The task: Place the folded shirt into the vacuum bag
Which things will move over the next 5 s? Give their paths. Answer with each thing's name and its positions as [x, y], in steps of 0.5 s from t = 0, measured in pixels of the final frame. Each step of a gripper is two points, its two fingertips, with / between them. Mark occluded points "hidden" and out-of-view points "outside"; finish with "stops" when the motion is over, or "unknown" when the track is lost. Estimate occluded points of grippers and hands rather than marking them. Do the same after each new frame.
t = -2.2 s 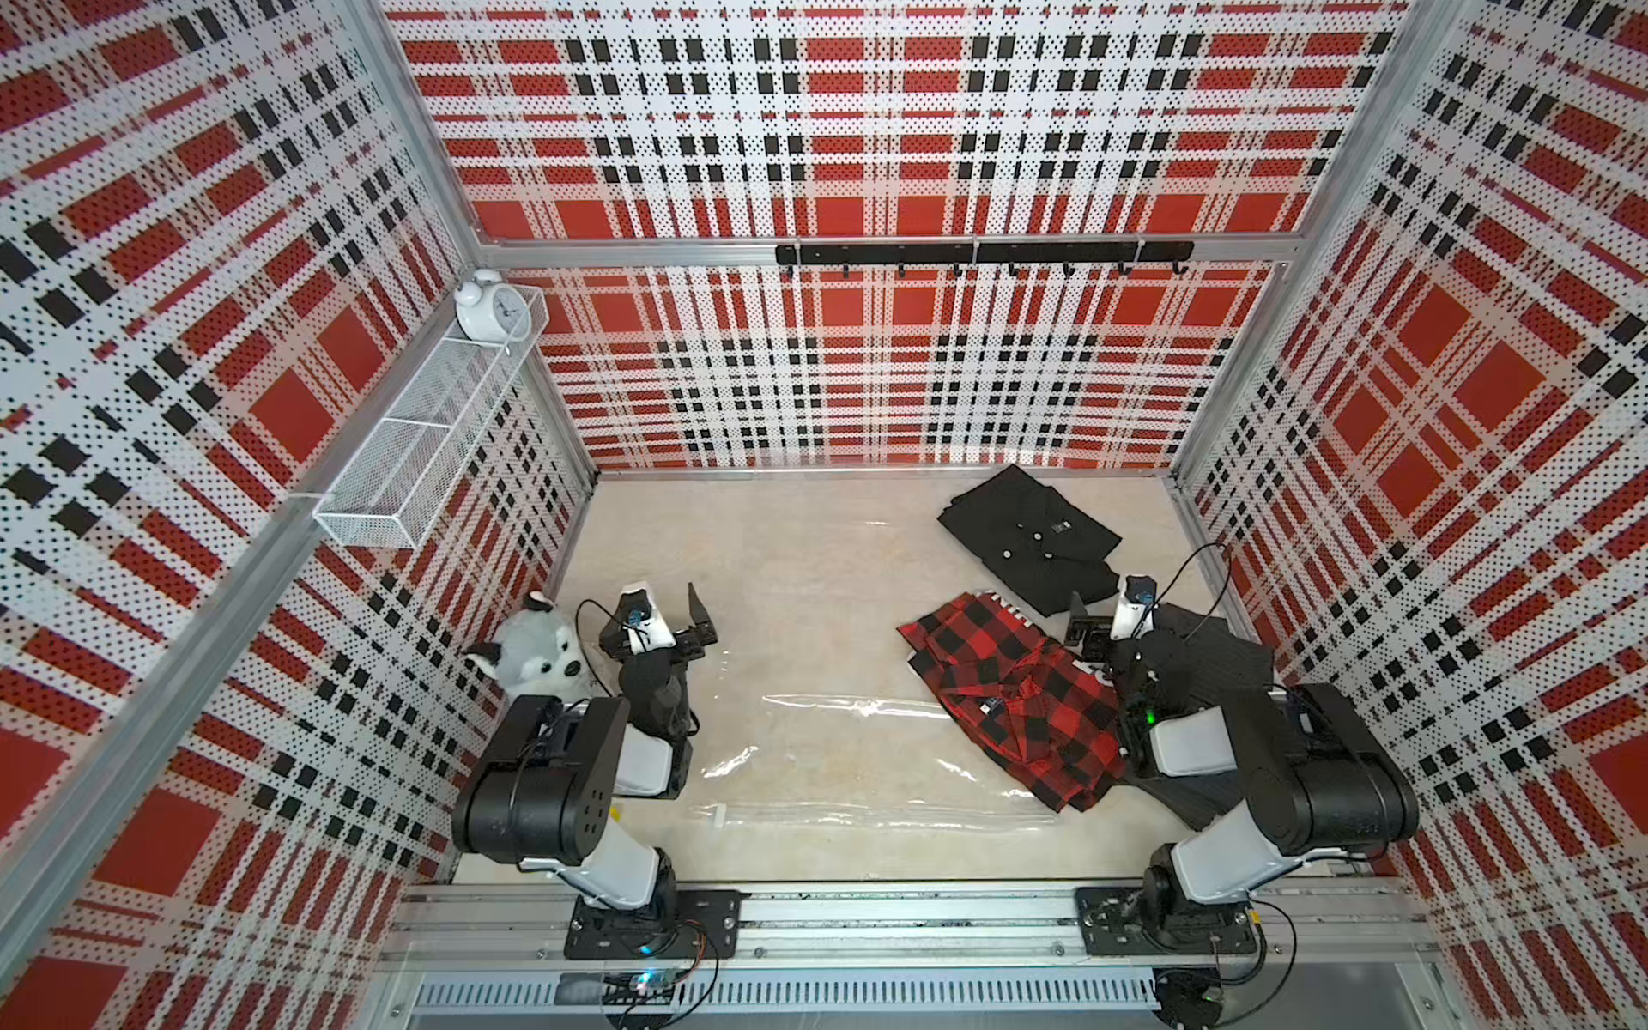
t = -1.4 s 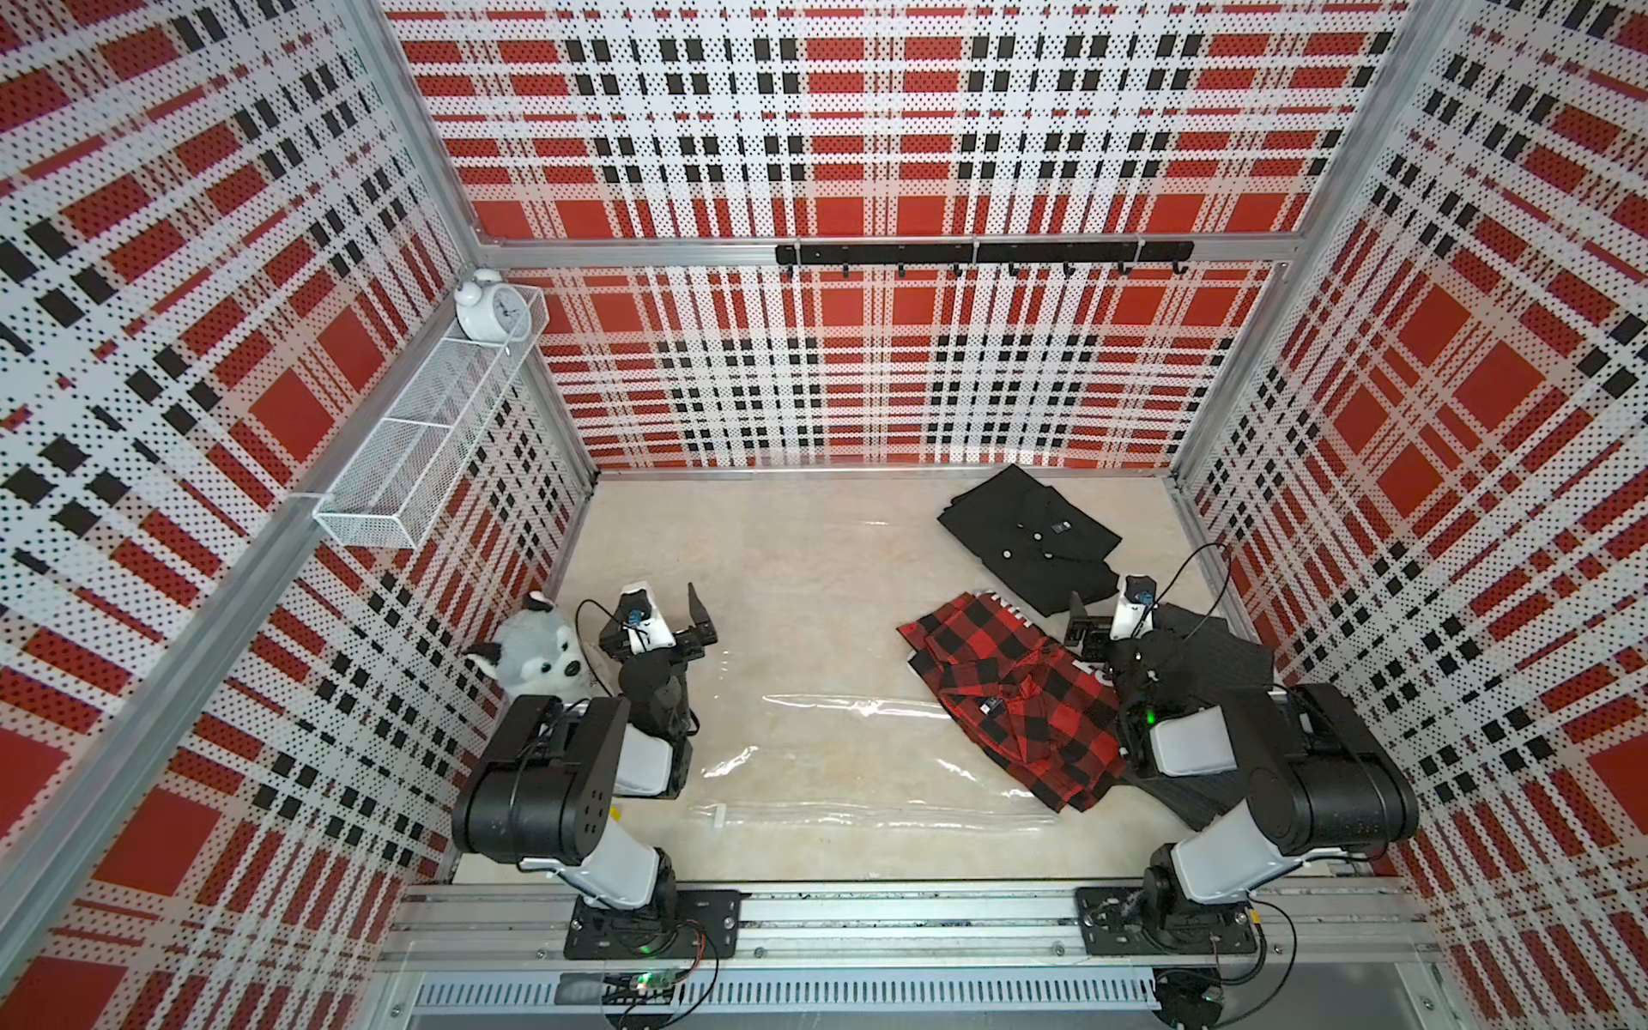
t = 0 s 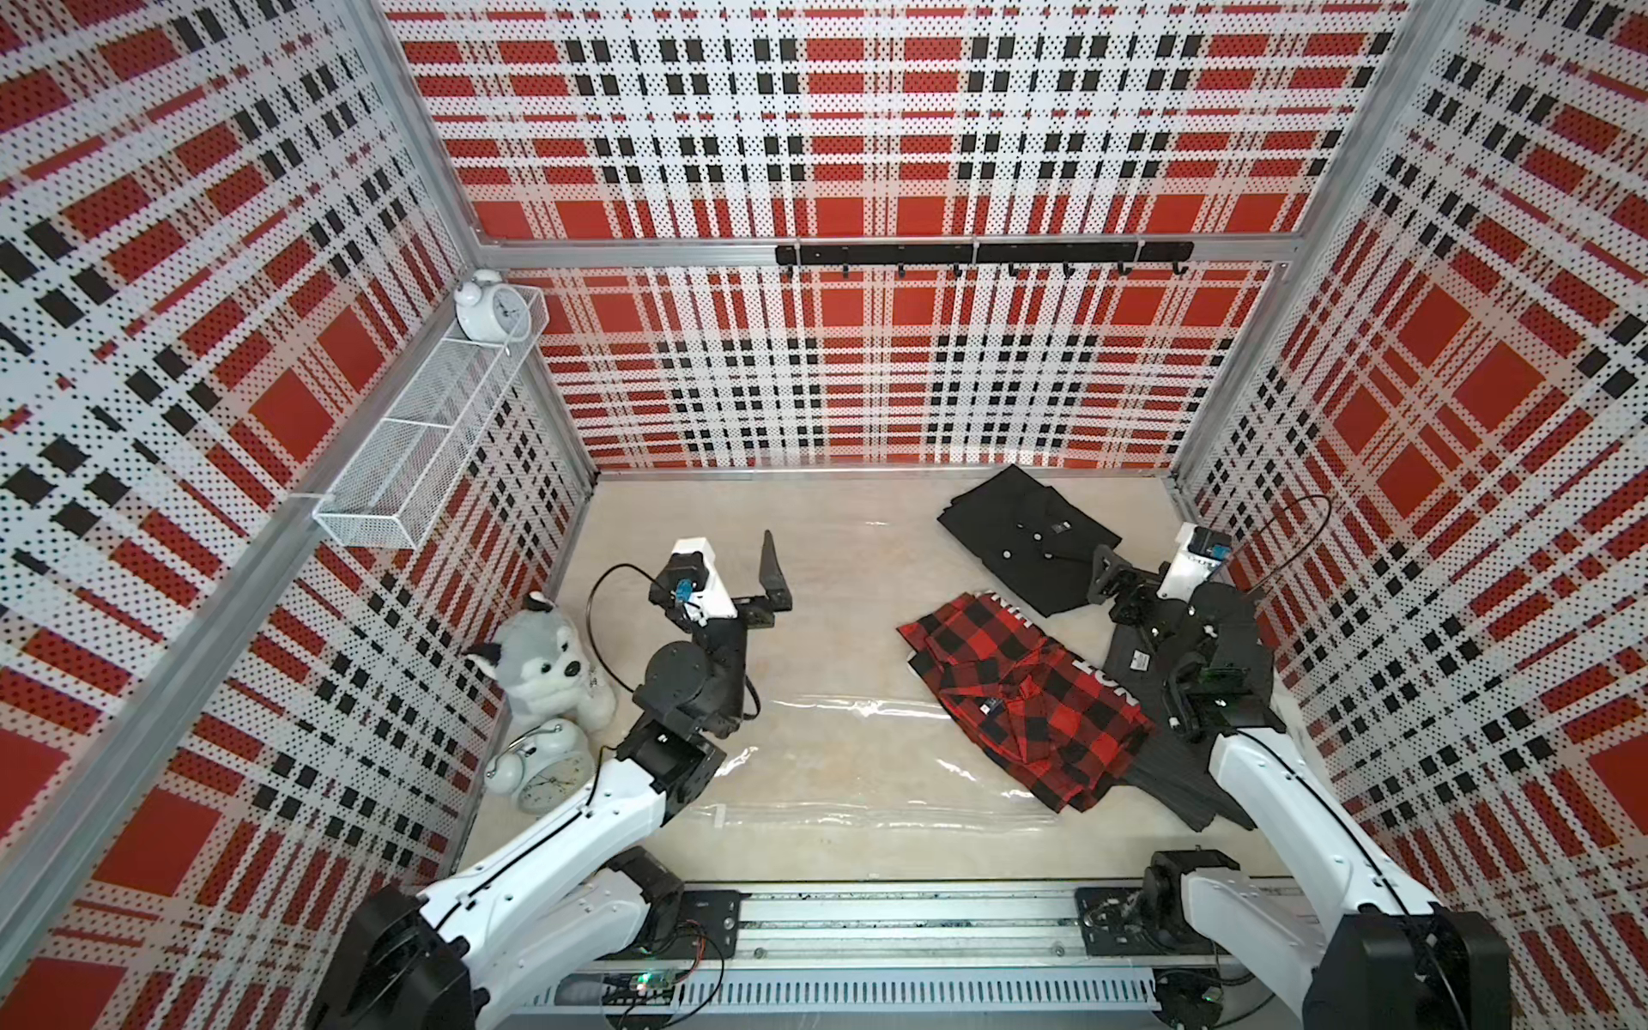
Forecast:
black folded shirt: [1030, 538] [1030, 538] [1034, 541] [1049, 544] [1097, 547] [1106, 551] stops
robot's left gripper: [691, 542]/[769, 535] [783, 502]/[844, 502] [829, 508]/[878, 503] [812, 544]/[859, 533] [743, 569]/[788, 547] [712, 567]/[758, 543] [719, 542]/[763, 523] [773, 532]/[782, 528] [746, 525]/[747, 525] [722, 509]/[723, 508] [684, 529]/[685, 529]
robot's right gripper: [1101, 548]/[1162, 565] [1038, 556]/[1071, 569] [961, 513]/[986, 523] [963, 523]/[991, 537] [1029, 517]/[1055, 535] [1025, 527]/[1055, 547] [1003, 560]/[1038, 574] [1001, 583]/[1035, 595] [978, 622]/[1017, 627] [924, 647]/[963, 642] [957, 616]/[999, 618]

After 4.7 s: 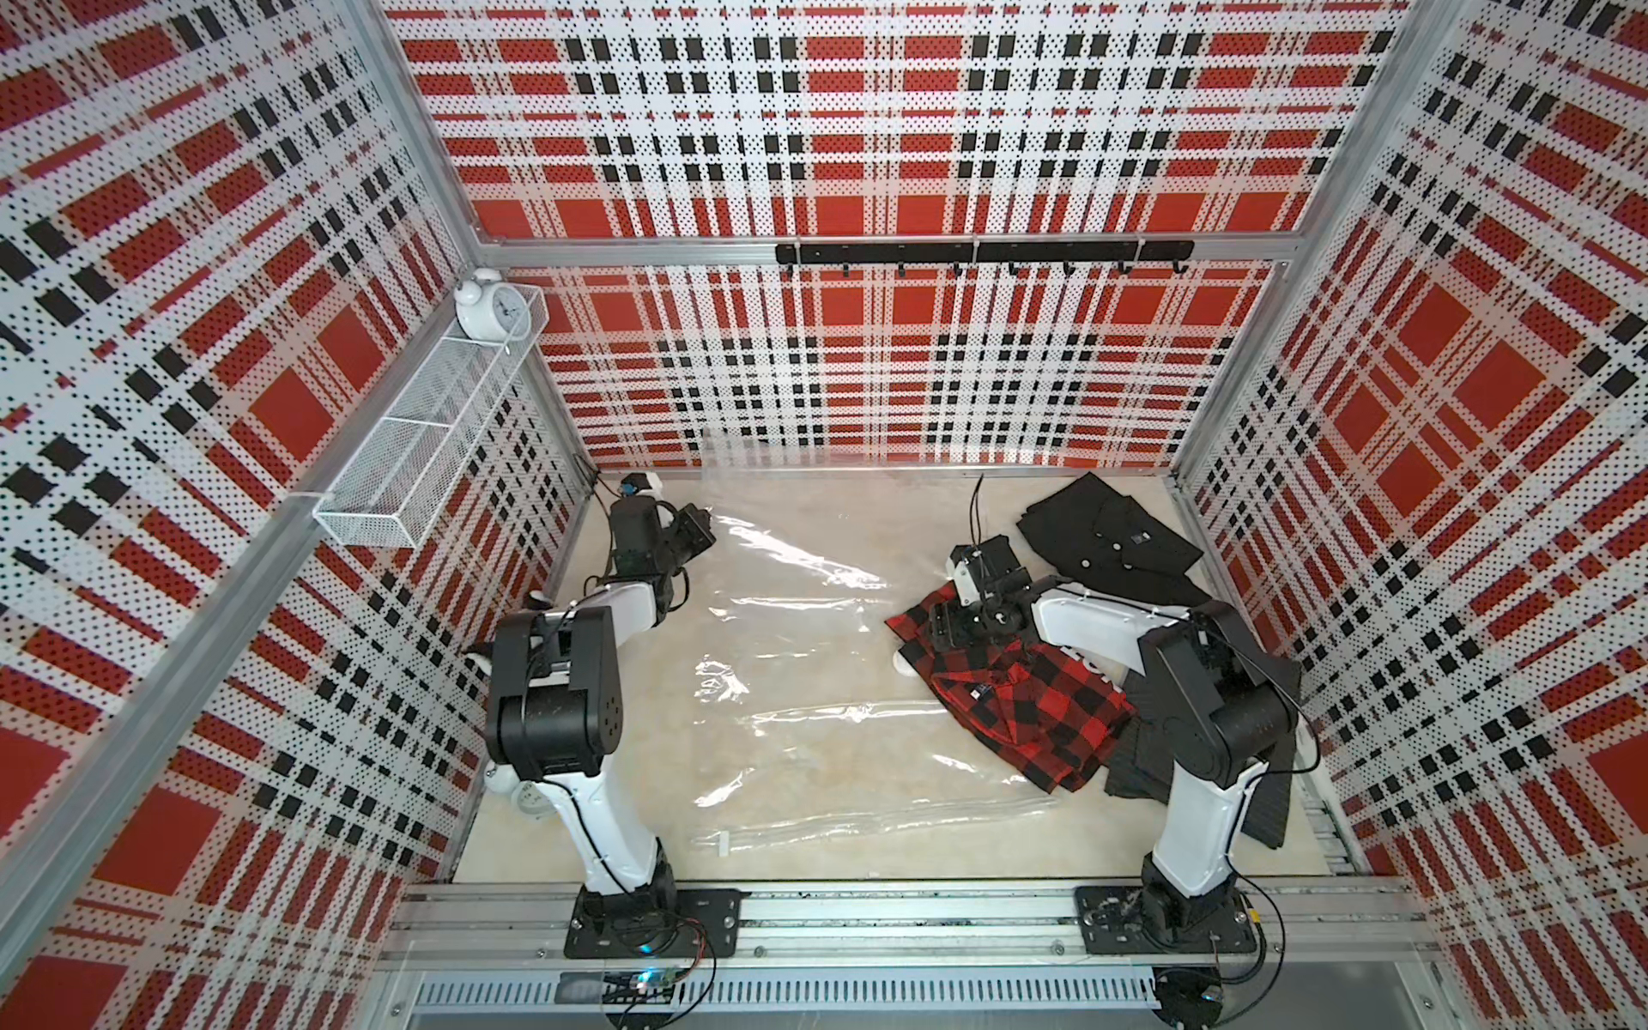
red and black plaid shirt: [1009, 682] [1049, 679] [1071, 685] [1087, 690] stops
clear plastic vacuum bag: [857, 662] [842, 660] [823, 652] [803, 643] [793, 634] [791, 628] [791, 626] [791, 621] [770, 594] [782, 604] [785, 610]
dark grey folded shirt: [1200, 729] [1228, 738] [1244, 743] stops
robot's left gripper: [703, 516]/[704, 515] [669, 526]/[670, 525] [656, 523]/[658, 522] [623, 515]/[625, 514] [610, 523]/[611, 522] [597, 562]/[610, 549] [640, 534]/[698, 500] [800, 595]/[864, 594] [819, 647]/[885, 658] [847, 658]/[908, 679] [865, 669]/[918, 701]
robot's right gripper: [929, 632]/[971, 629] [995, 609]/[1038, 616] [1021, 609]/[1066, 622] [900, 663]/[939, 658] [882, 635]/[924, 630] [889, 573]/[929, 573] [944, 669]/[985, 670] [934, 681]/[970, 685] [911, 563]/[945, 573] [953, 635]/[1002, 647] [980, 645]/[1035, 654]

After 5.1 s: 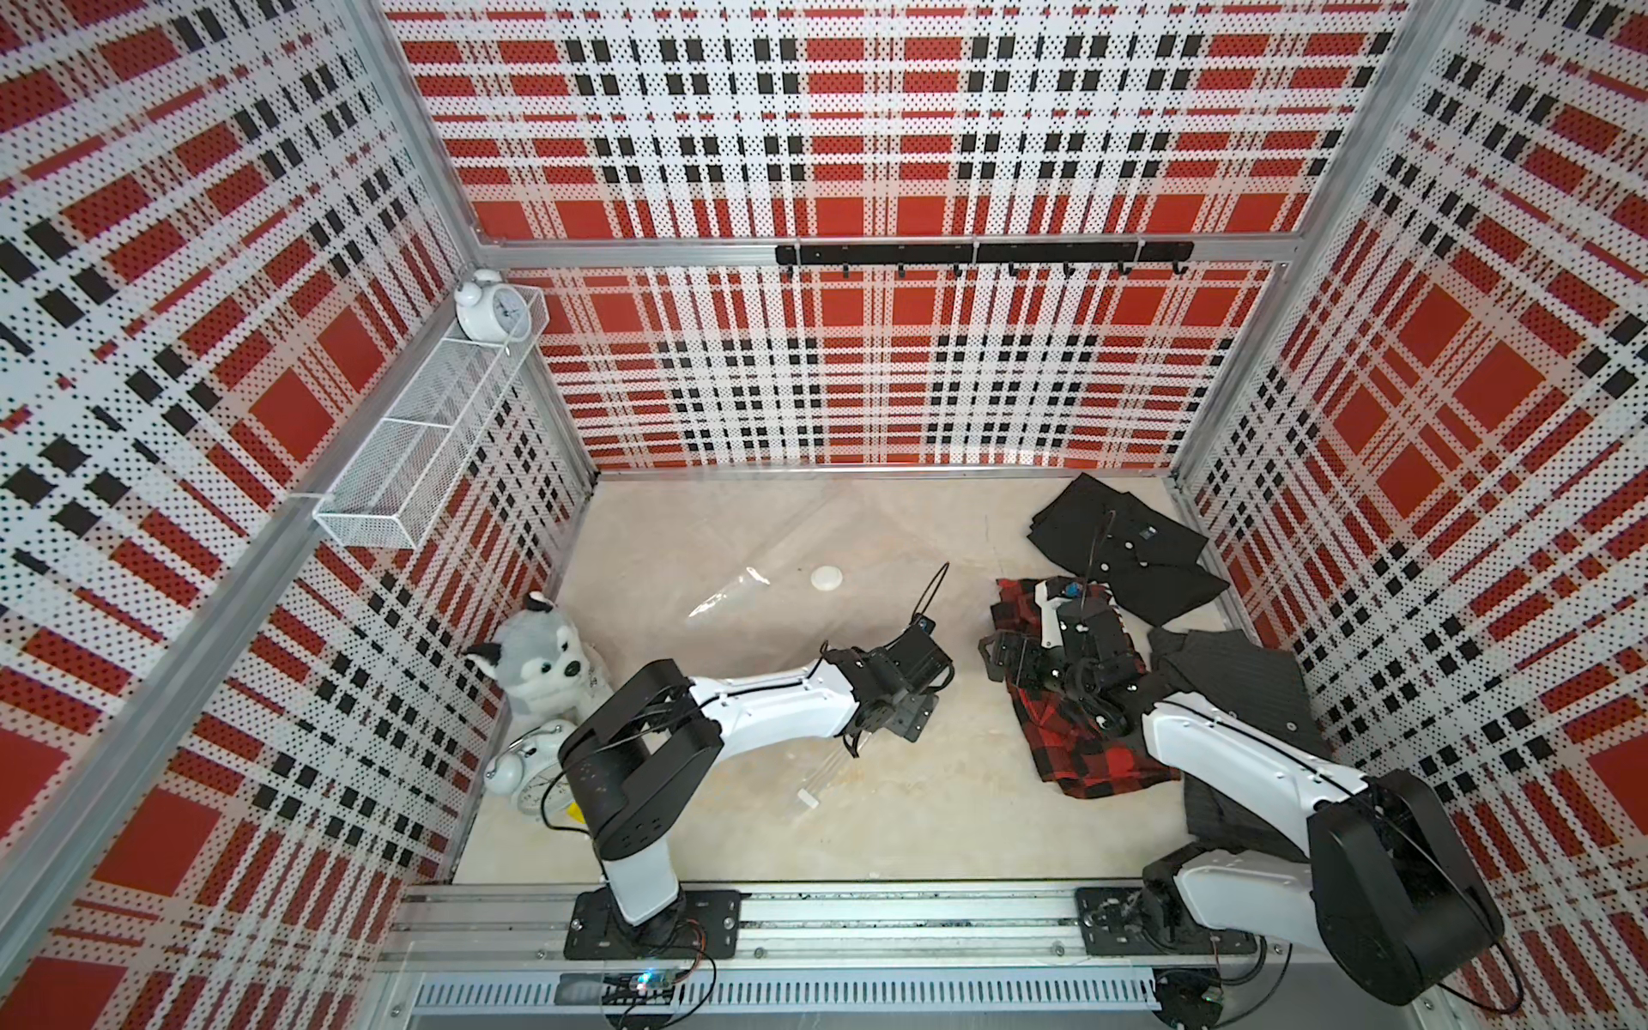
clear plastic vacuum bag: [785, 610] [784, 609] [780, 604] [773, 597] [760, 587] [752, 574] stops
robot's left gripper: [862, 674]/[914, 707] [843, 691]/[887, 722] [853, 698]/[874, 713] [851, 688]/[867, 699] [827, 659]/[849, 672] [833, 638]/[843, 642] [864, 612]/[865, 612] [854, 602]/[888, 614] [838, 633]/[882, 657] [832, 639]/[873, 664] [826, 629]/[861, 649]

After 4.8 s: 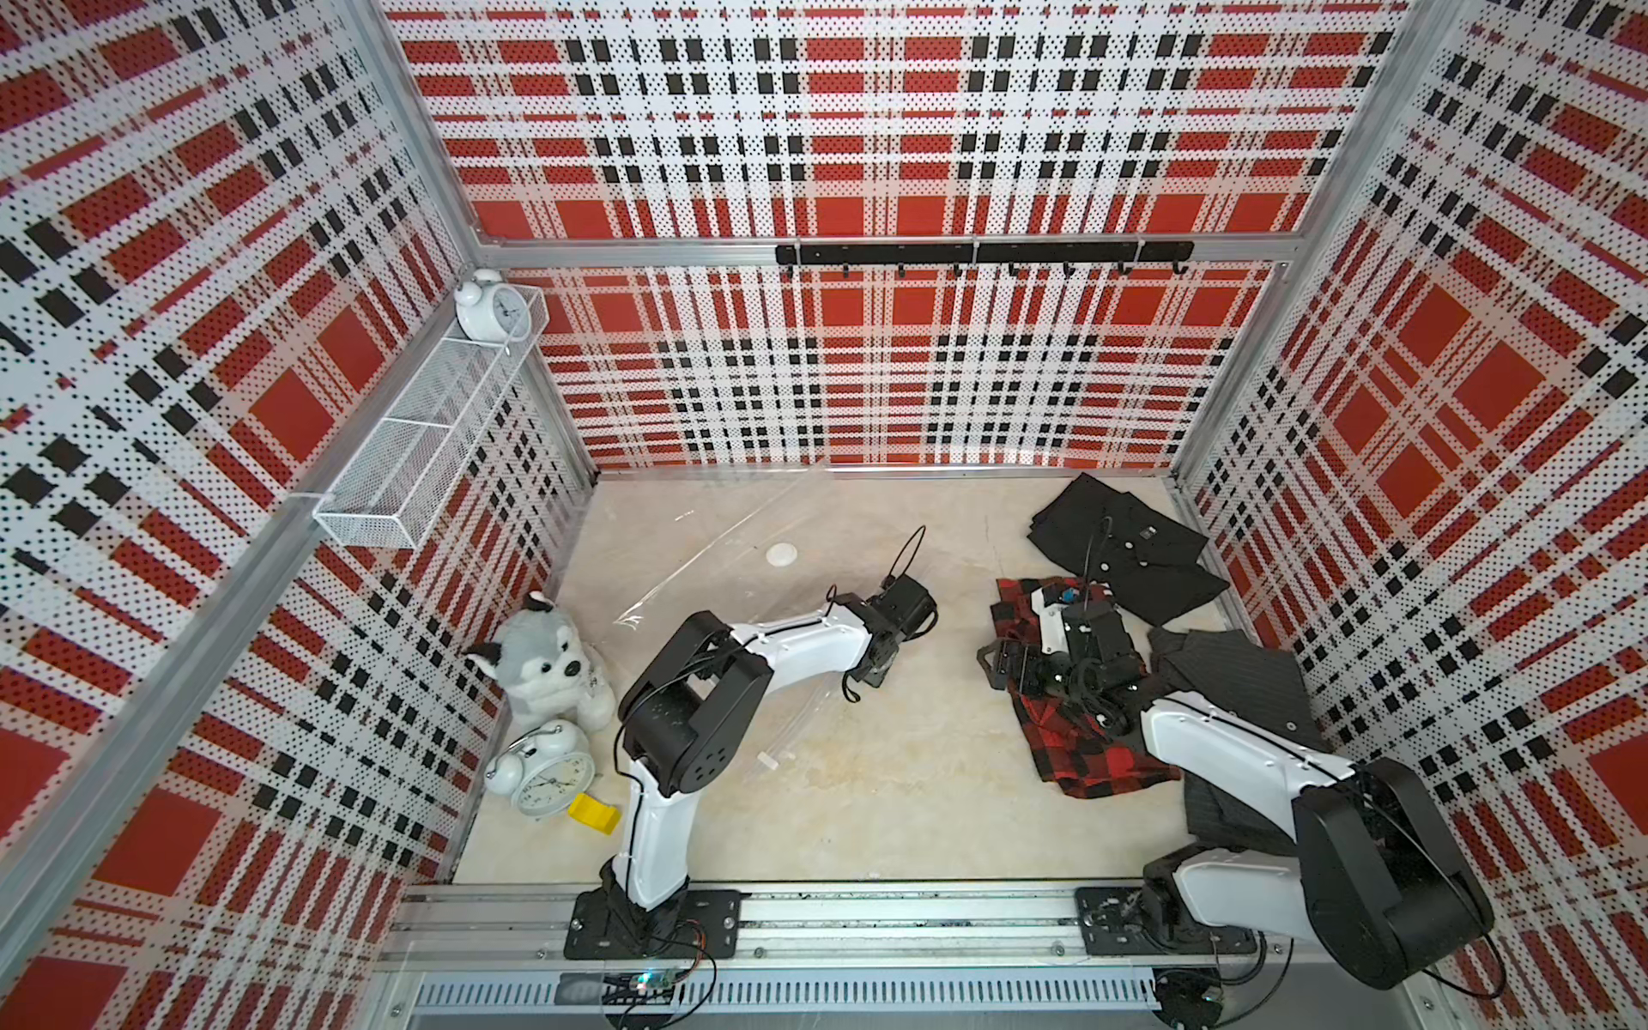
clear plastic vacuum bag: [749, 582] [744, 579] [739, 577] [733, 575] [757, 574] [788, 579] [782, 579] [770, 569] [729, 554] [746, 563] [754, 573]
robot's left gripper: [828, 638]/[864, 660] [821, 624]/[854, 643] [813, 612]/[838, 625] [812, 620]/[825, 626] [855, 604]/[857, 605] [887, 575]/[889, 575] [877, 573]/[879, 574] [827, 550]/[829, 550] [780, 530]/[782, 530] [815, 546]/[818, 546] [813, 566]/[815, 566]
robot's right gripper: [979, 654]/[1031, 660] [979, 655]/[1031, 660] [979, 655]/[1031, 660] [979, 654]/[1031, 659] [973, 652]/[1022, 656] [934, 633]/[975, 641] [890, 611]/[926, 622] [920, 631]/[940, 635] [921, 626]/[949, 631] [888, 599]/[927, 598] [906, 576]/[915, 578]

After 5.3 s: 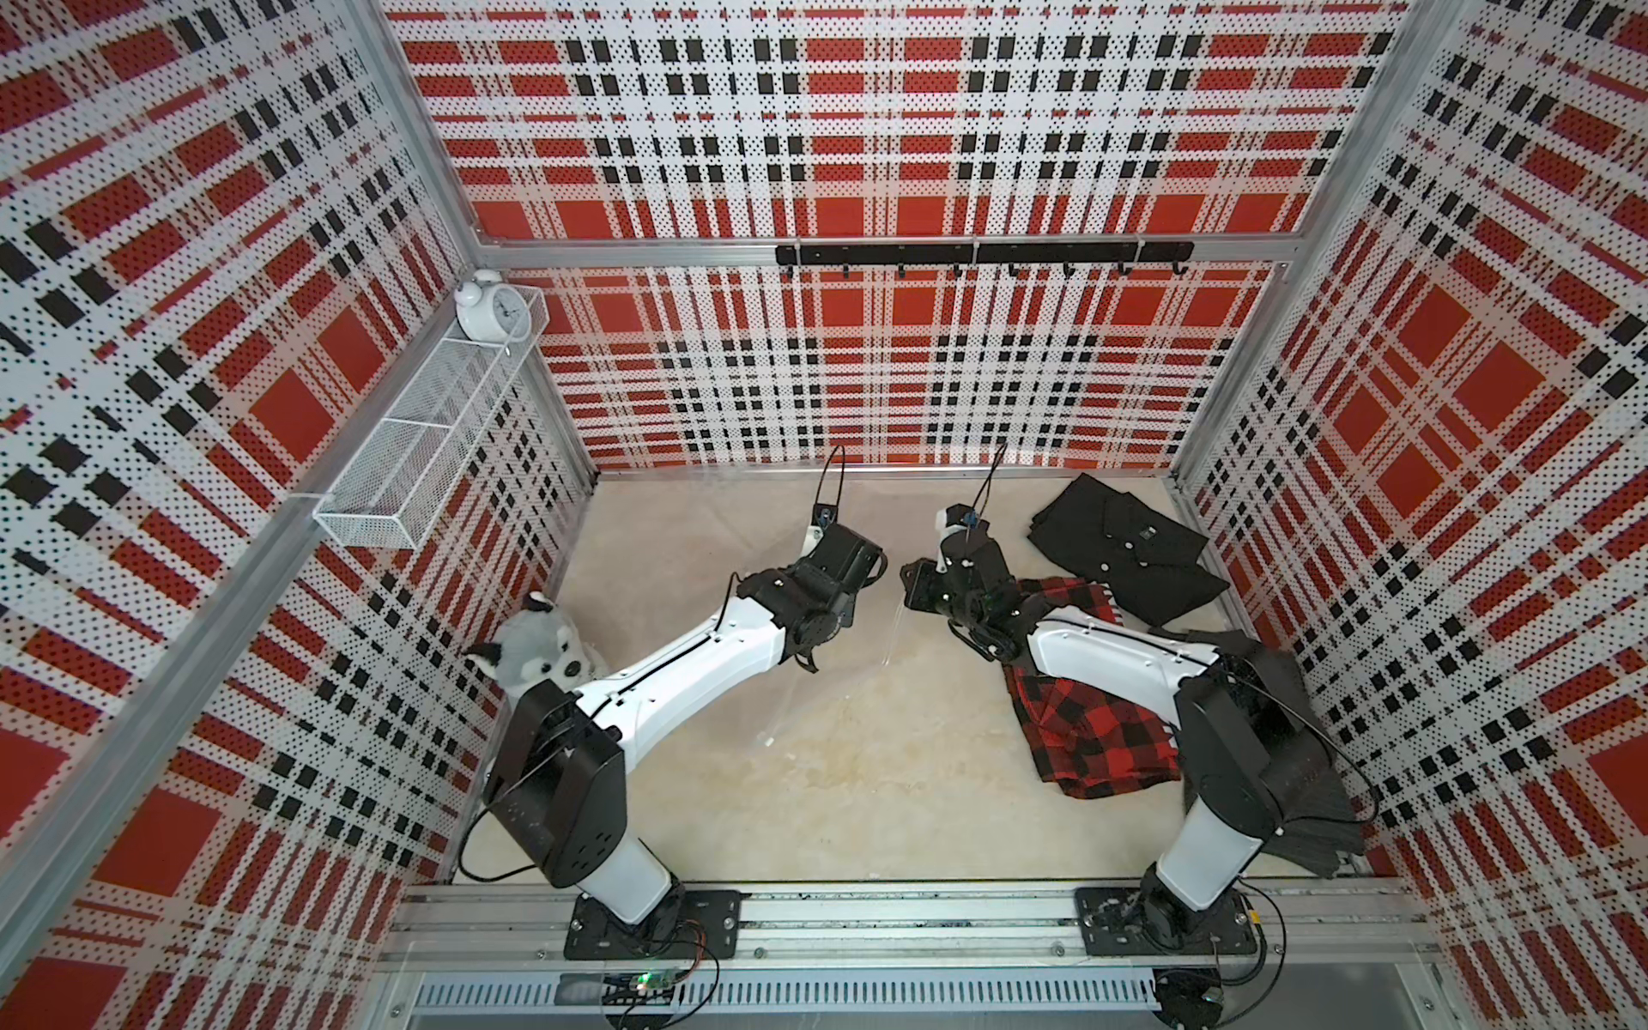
red and black plaid shirt: [1087, 690] [1087, 690] [1087, 690] [1087, 690] [1087, 690] [1087, 690] [1087, 690] [1089, 694] [1096, 710] [1067, 694] [1021, 672]
clear plastic vacuum bag: [749, 579] [747, 579] [766, 564] [782, 569] [791, 577] [794, 580] [797, 581] [806, 586] [825, 591] stops
robot's left gripper: [802, 583]/[826, 586] [795, 589]/[802, 590] [802, 528]/[804, 528] [826, 555]/[828, 555] [866, 580]/[868, 580] [870, 583]/[871, 583] [871, 588]/[873, 588] [889, 599]/[891, 599] [923, 609]/[924, 609] stops
robot's right gripper: [900, 570]/[909, 572] [914, 561]/[924, 563] [954, 559]/[968, 563] [946, 544]/[983, 550] [997, 619]/[1040, 623] [991, 604]/[1034, 603] [990, 619]/[1022, 619] [1010, 623]/[1013, 623] [1018, 634]/[1021, 635] [1014, 598]/[1016, 598] [973, 585]/[975, 586]

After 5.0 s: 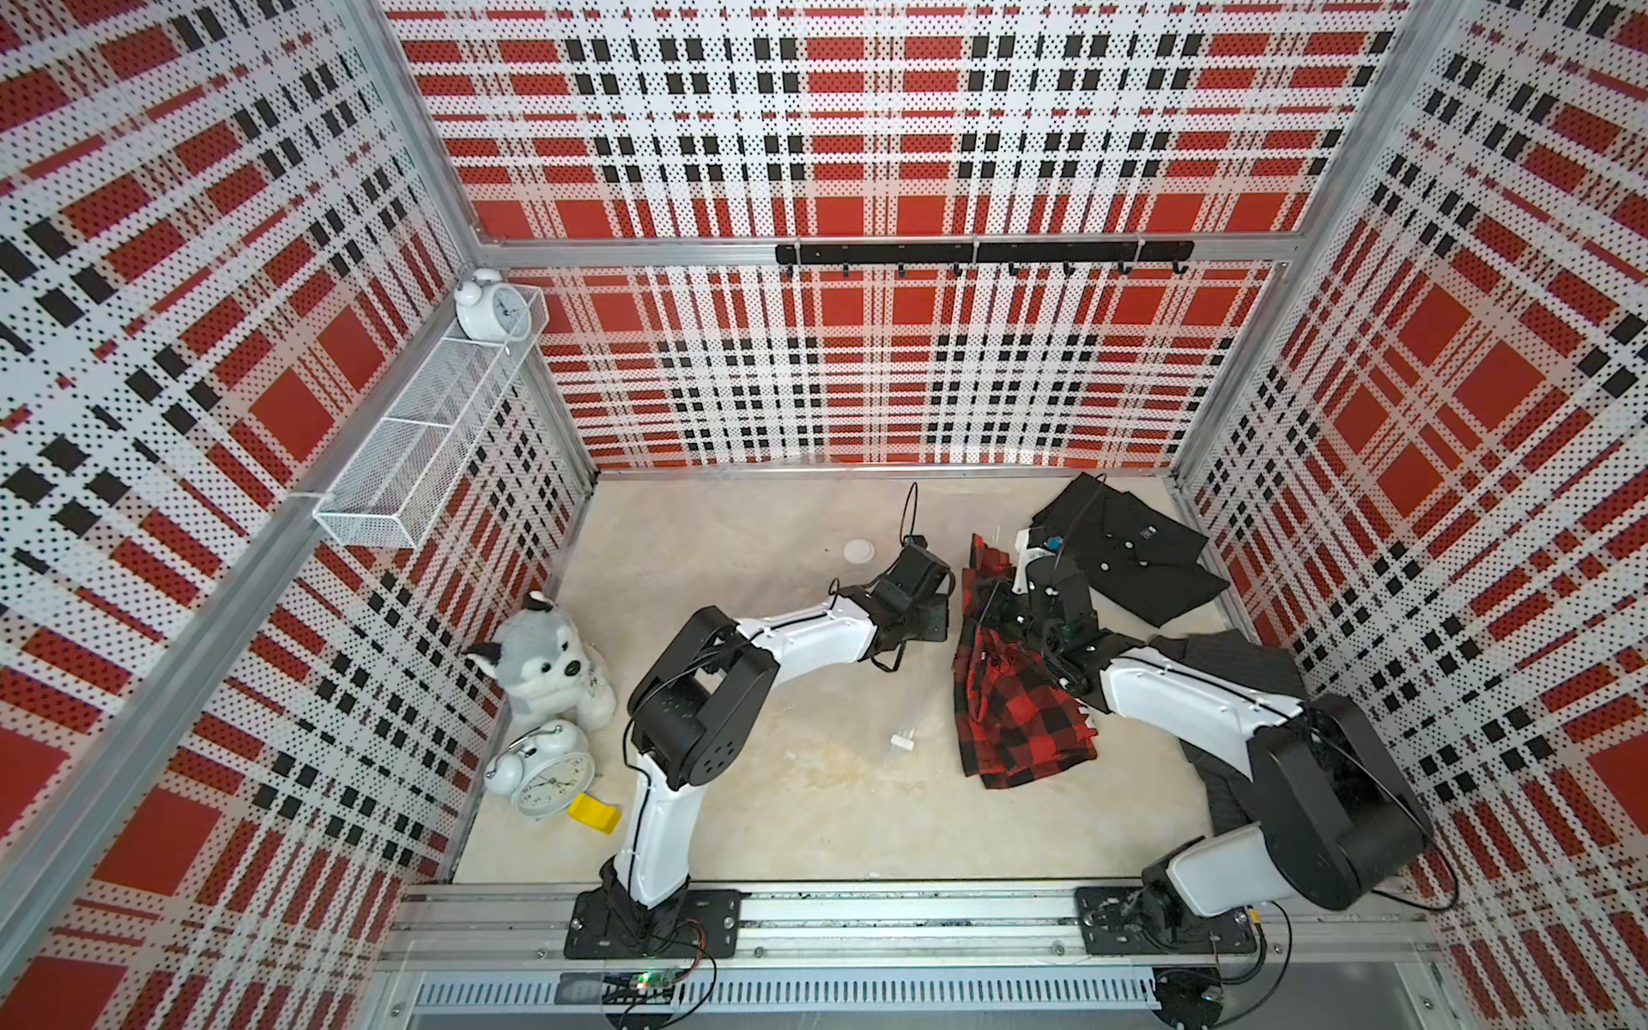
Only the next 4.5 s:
red and black plaid shirt: [1022, 672] [1015, 671] [1018, 669] [1019, 669] [1017, 667] [1012, 669] [1006, 671] [1000, 672] stops
robot's right gripper: [976, 584]/[978, 585] [957, 585]/[960, 586] [954, 575]/[970, 584] [967, 585]/[1001, 597] [963, 718]/[1001, 714] [955, 749]/[996, 740] [959, 737]/[962, 736] [946, 710]/[950, 710] [938, 691]/[941, 691] [910, 705]/[917, 706]

